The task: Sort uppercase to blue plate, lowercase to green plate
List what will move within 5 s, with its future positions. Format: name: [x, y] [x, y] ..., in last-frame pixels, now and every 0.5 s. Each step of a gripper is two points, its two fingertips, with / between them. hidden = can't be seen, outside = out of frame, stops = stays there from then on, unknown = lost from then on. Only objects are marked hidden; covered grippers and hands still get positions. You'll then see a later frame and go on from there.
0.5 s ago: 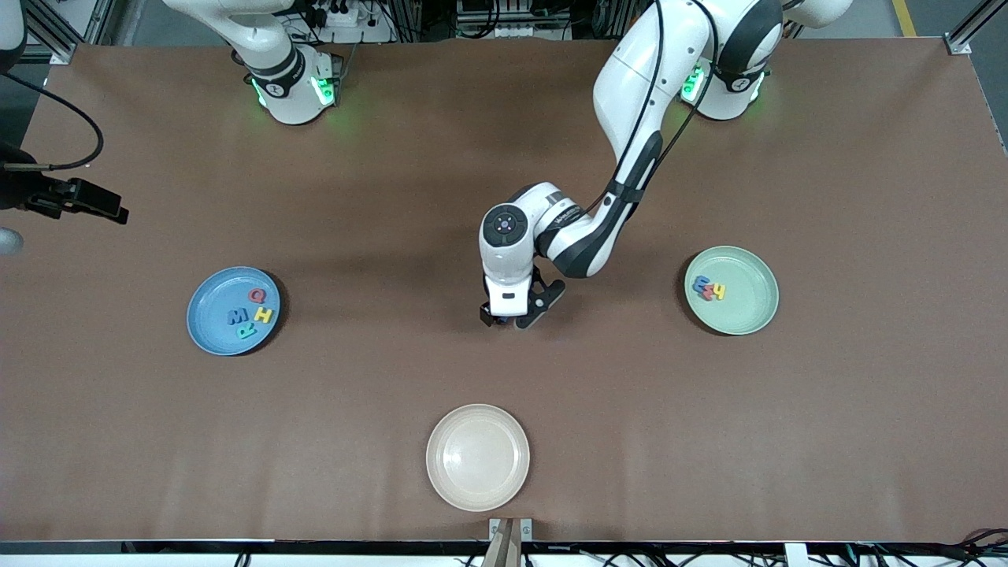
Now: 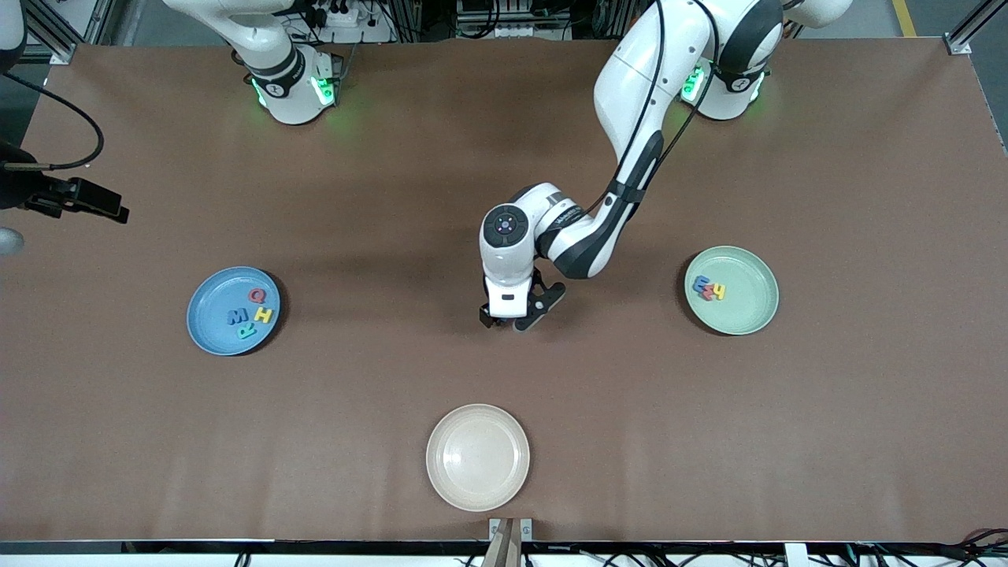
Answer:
robot's left gripper: [496, 322]/[525, 296] [496, 321]/[525, 296] [496, 321]/[525, 295] [499, 320]/[525, 299] [506, 316]/[515, 309] [509, 318]/[518, 311] [532, 321]/[542, 314] [569, 319]/[580, 313] [618, 305]/[630, 300] [672, 293]/[685, 287] [717, 276]/[732, 271]

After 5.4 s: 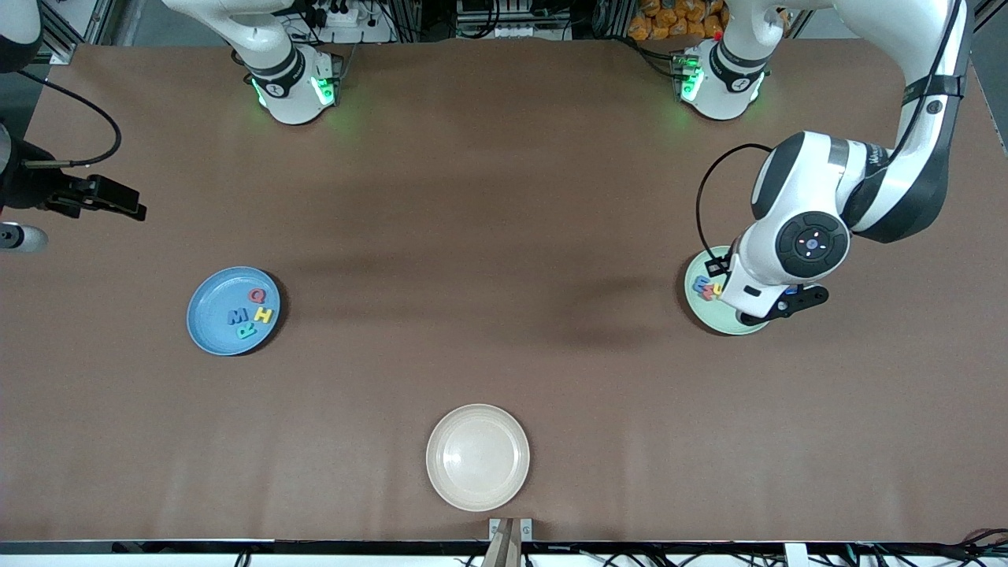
robot's left gripper: [730, 262]/[744, 256] [753, 261]/[772, 254] [738, 266]/[787, 246] [752, 273]/[799, 250] [732, 269]/[776, 248] [732, 267]/[775, 248] [760, 231]/[815, 220] [792, 193]/[857, 187] [810, 176]/[879, 170] stops

